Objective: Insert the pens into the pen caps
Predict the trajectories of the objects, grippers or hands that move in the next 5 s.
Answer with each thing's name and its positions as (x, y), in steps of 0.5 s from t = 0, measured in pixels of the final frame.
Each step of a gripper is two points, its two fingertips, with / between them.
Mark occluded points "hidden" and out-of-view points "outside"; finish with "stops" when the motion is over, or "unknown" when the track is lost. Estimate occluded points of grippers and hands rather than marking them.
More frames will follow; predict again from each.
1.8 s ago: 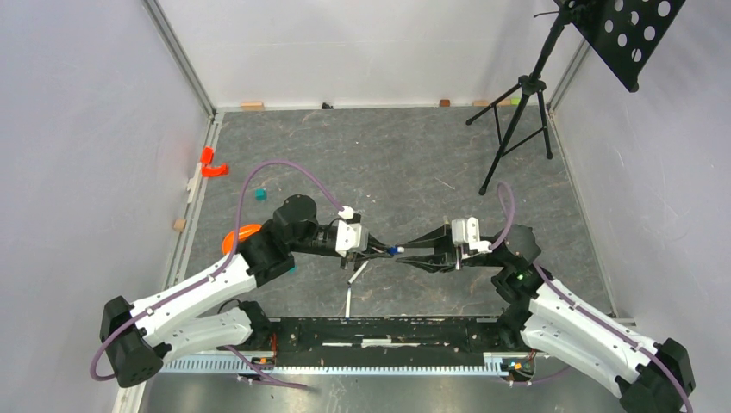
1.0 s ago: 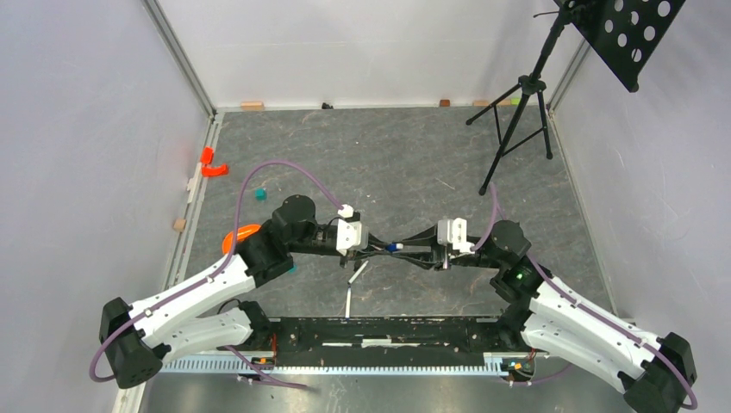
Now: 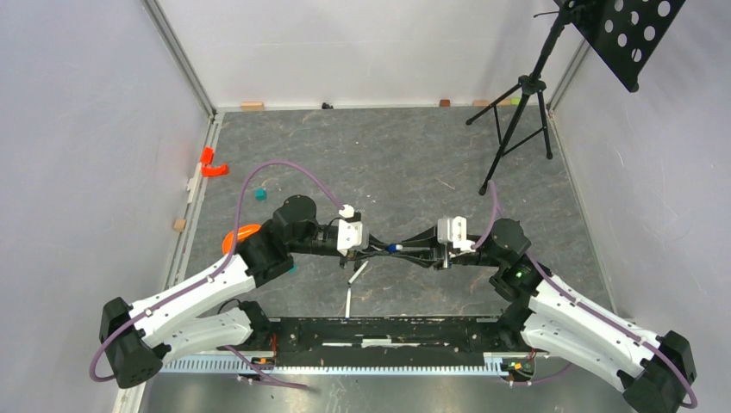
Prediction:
blue pen cap: (394, 248) (394, 248) (393, 246) (398, 235) (416, 212) hidden hidden hidden hidden hidden hidden
robot's left gripper: (391, 251)/(391, 251) (391, 251)/(391, 251) (389, 251)/(389, 251) (382, 220)/(385, 259) (357, 194)/(376, 228) (338, 172)/(368, 195) (345, 234)/(365, 257) (338, 247)/(361, 265) (323, 287)/(343, 294) (336, 302)/(352, 307) (351, 304)/(357, 306)
robot's right gripper: (390, 253)/(390, 247) (390, 253)/(390, 247) (388, 251)/(388, 248) (393, 236)/(394, 233) (417, 210)/(418, 208) (435, 212)/(437, 211) (438, 215)/(440, 214) (436, 210)/(438, 210) (436, 211)/(438, 210) (441, 214)/(443, 213) (443, 216)/(445, 215)

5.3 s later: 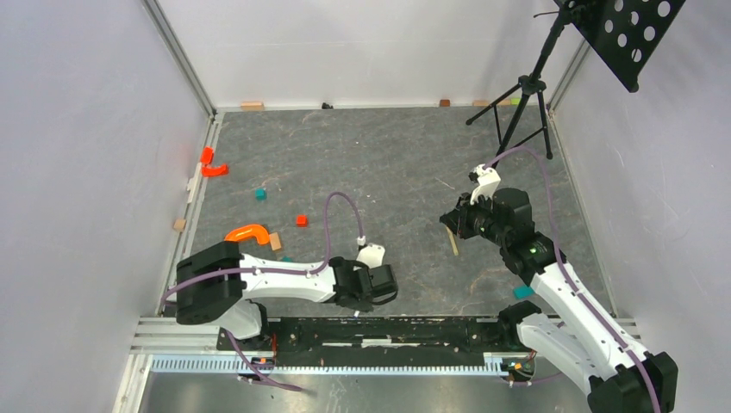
white pen with blue tip: (358, 301) hidden hidden hidden hidden (401, 260) (411, 260) (418, 260) stops
robot's left gripper: (358, 303)/(363, 305) (380, 299)/(380, 299) (364, 298)/(364, 298) (376, 275)/(376, 275) (384, 250)/(384, 250) (397, 259)/(397, 259) (416, 257)/(416, 257) (425, 258)/(425, 258) stops
robot's right gripper: (442, 216)/(444, 216) (441, 217)/(443, 216) (439, 213)/(441, 213) (441, 208)/(443, 207) (445, 204)/(447, 203) (447, 210)/(448, 210) (438, 241)/(439, 240) stops

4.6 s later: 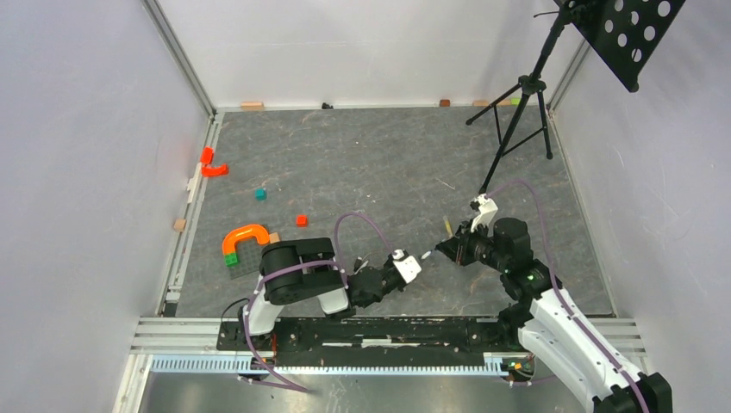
robot's right gripper: (437, 244)/(439, 244) (436, 244)/(437, 244) (435, 245)/(437, 245) (434, 247)/(435, 247) (433, 248)/(434, 248) (430, 247)/(431, 246) (425, 243)/(427, 242) (424, 241)/(425, 240) (424, 237)/(425, 237) (427, 239)/(429, 239) (422, 249)/(423, 248)

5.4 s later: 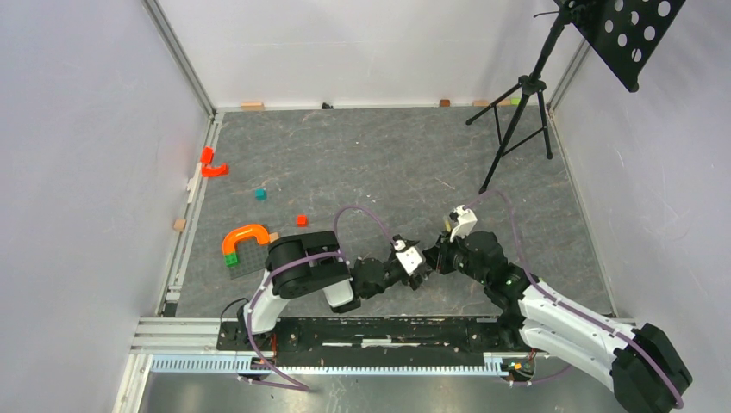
blue pen cap: hidden hidden hidden hidden (424, 240) (413, 242) (409, 245) (412, 230) (415, 209) (406, 187) (405, 191)
white pen with blue tip: (423, 257) (421, 259) (421, 260) (421, 260) (415, 251) (414, 258) (417, 266) (416, 245) (415, 220) (406, 206) (402, 206)
robot's left gripper: (422, 242)/(437, 265) (414, 245)/(430, 271) (420, 249)/(431, 266) (426, 258)/(426, 258) (419, 253)/(419, 253) (419, 259)/(419, 259) (424, 269)/(424, 269) (420, 256)/(420, 256) (420, 231)/(420, 231) (410, 211)/(410, 211) (405, 211)/(405, 211)
robot's right gripper: (421, 254)/(423, 253) (426, 248)/(428, 248) (429, 249)/(430, 248) (427, 249)/(429, 249) (419, 243)/(420, 242) (408, 243)/(409, 241) (403, 248)/(404, 246) (412, 234)/(414, 232) (407, 236)/(423, 219) (426, 214)/(444, 195) (424, 217)/(440, 198)

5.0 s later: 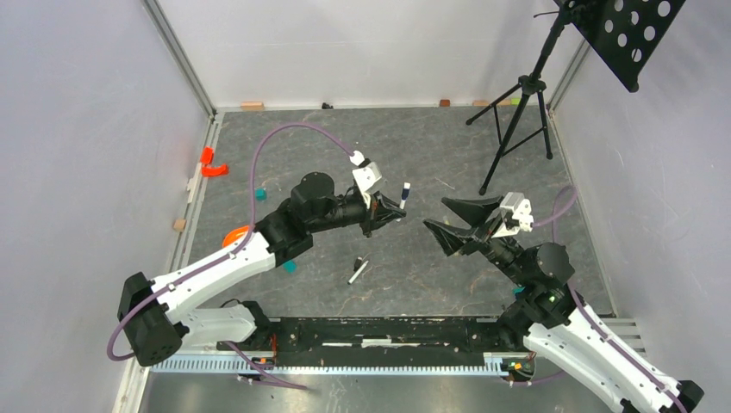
blue pen cap: (405, 192) (407, 199) (408, 207) (409, 212) (409, 212) (408, 212) (412, 207) (425, 185) hidden hidden hidden
white pen with blue tip: (402, 206) (403, 212) (405, 221) (405, 225) (405, 227) (405, 226) (409, 221) (425, 204) (432, 228) (434, 241) (432, 244)
robot's left gripper: (405, 211)/(405, 211) (405, 219)/(405, 219) (407, 228)/(407, 228) (409, 232)/(409, 232) (408, 233)/(408, 233) (408, 232)/(408, 232) (406, 219)/(410, 239) (388, 193)/(404, 226) (329, 163)/(364, 176) (315, 162)/(351, 172) (318, 164)/(354, 175)
robot's right gripper: (424, 218)/(440, 198) (415, 228)/(425, 209) (410, 232)/(415, 218) (407, 227)/(411, 217) (404, 223)/(405, 218) (401, 222)/(403, 216) (404, 217)/(404, 217) (423, 192)/(423, 192) (430, 218)/(430, 218) (431, 232)/(431, 232) (427, 237)/(430, 236)

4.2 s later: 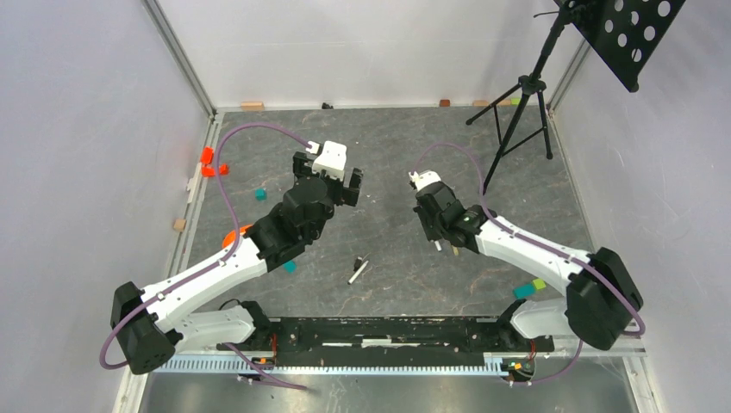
robot's left gripper: (318, 162)/(354, 172) (316, 163)/(353, 174) (318, 165)/(354, 176) (312, 163)/(348, 173) (302, 161)/(340, 170) (299, 160)/(338, 168) (302, 161)/(340, 169) (304, 161)/(342, 170) (305, 161)/(343, 171) (307, 162)/(344, 172) (318, 163)/(354, 176)
robot's right gripper: (431, 226)/(431, 226) (430, 234)/(430, 234) (424, 238)/(432, 234) (406, 230)/(428, 222) (351, 263)/(377, 255) (344, 272)/(368, 267) (353, 274)/(374, 270) (372, 276)/(382, 273) (377, 267)/(383, 264) (379, 264)/(379, 264) (399, 256)/(399, 256)

